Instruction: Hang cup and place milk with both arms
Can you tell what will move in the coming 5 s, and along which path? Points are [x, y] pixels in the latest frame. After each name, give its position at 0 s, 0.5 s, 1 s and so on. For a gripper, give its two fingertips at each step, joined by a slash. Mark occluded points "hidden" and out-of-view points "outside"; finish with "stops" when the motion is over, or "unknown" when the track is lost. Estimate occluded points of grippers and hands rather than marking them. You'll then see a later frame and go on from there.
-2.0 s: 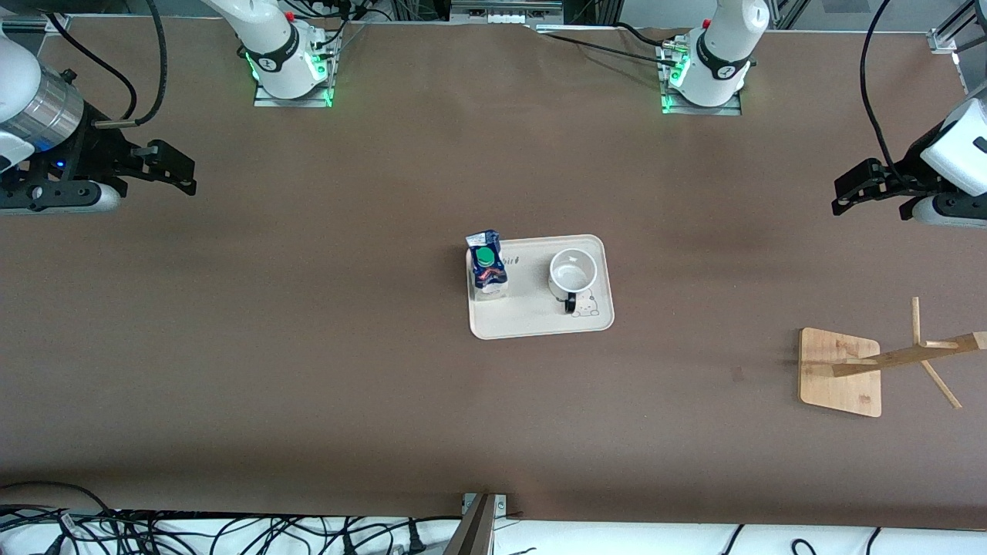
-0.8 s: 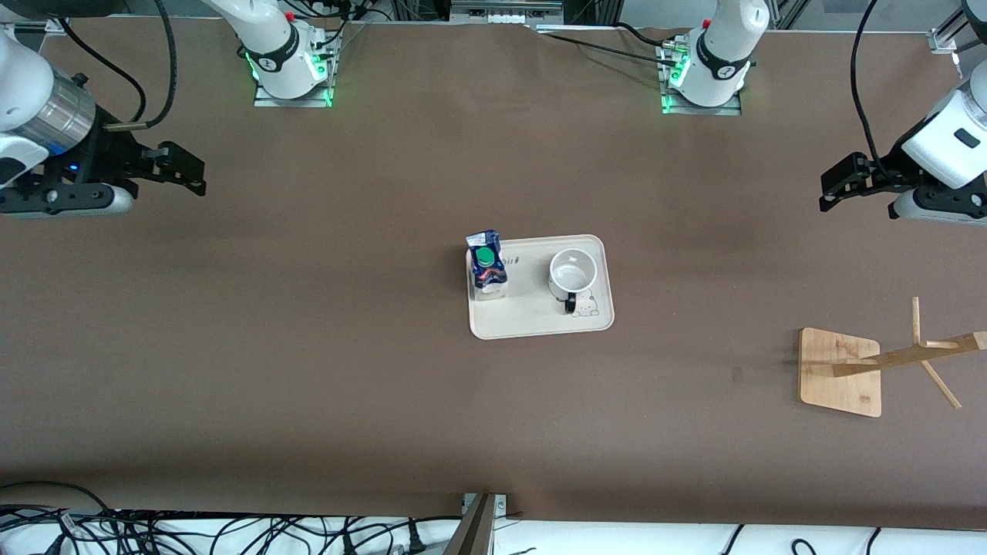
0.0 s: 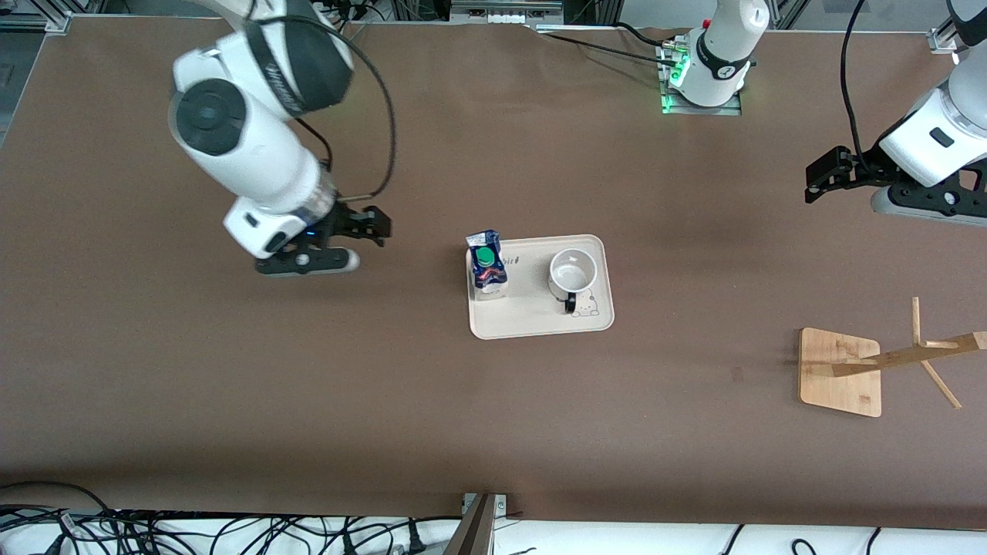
blue and white milk carton: [487, 264] [487, 264] [487, 264] [487, 264] [487, 264] [487, 264] [440, 273] [374, 278] [292, 272] [280, 268] [272, 266]
white smiley cup with black handle: [572, 276] [572, 276] [572, 276] [572, 276] [572, 276] [572, 276] [572, 276] [572, 276] [572, 276] [598, 275] [626, 274]
robot's left gripper: [809, 197]/[871, 206] [804, 189]/[865, 196] [803, 216]/[861, 222] [778, 263]/[831, 264] [705, 292]/[752, 282] [669, 309]/[714, 295] [623, 312]/[665, 300] [567, 303]/[608, 290] [525, 279]/[567, 271] [531, 281]/[555, 279] [555, 278]/[558, 278]
robot's right gripper: [328, 245]/[380, 242] [444, 250]/[494, 250] [462, 248]/[510, 247] [457, 253]/[503, 252] [463, 254]/[494, 254] [468, 255]/[490, 254] [447, 244]/[471, 244] [335, 274]/[361, 272] [254, 262]/[277, 259] [229, 255]/[253, 254] [228, 257]/[262, 256]

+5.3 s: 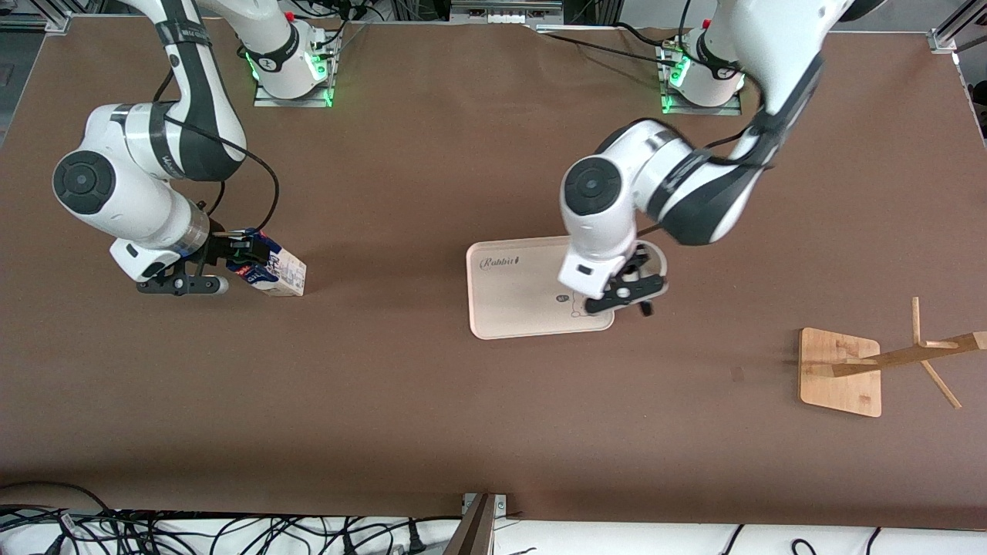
white smiley cup with black handle: [643, 273] [742, 291] [841, 310] [892, 312] [909, 308] [920, 304] [916, 368] [909, 364] stops
robot's left gripper: [616, 281]/[618, 280] [735, 307]/[738, 306] [825, 306]/[828, 306] [880, 303]/[883, 303] [893, 300]/[897, 300] [898, 299]/[902, 299] [882, 298]/[924, 299] [879, 291]/[941, 295] [867, 291]/[930, 297] [842, 284]/[912, 296] [858, 225]/[933, 238]
robot's right gripper: [215, 260]/[262, 261] [196, 247]/[247, 249] [130, 194]/[191, 195] [125, 200]/[188, 203] [118, 195]/[179, 199] [115, 196]/[173, 199] stops

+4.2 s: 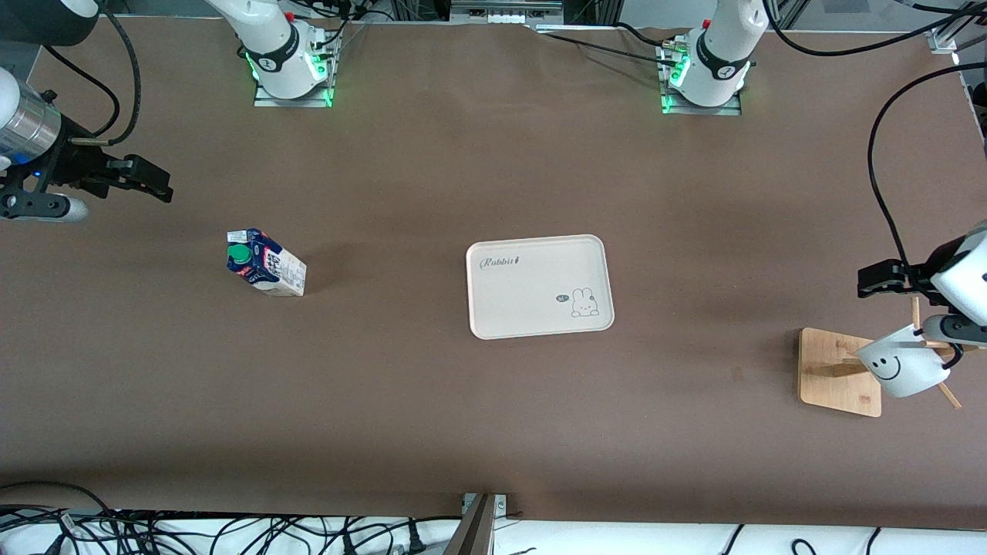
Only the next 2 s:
robot's left gripper: [862, 291]/[928, 299] [840, 260]/[912, 273] [857, 207]/[929, 219] [844, 182]/[913, 189] [856, 183]/[925, 189]

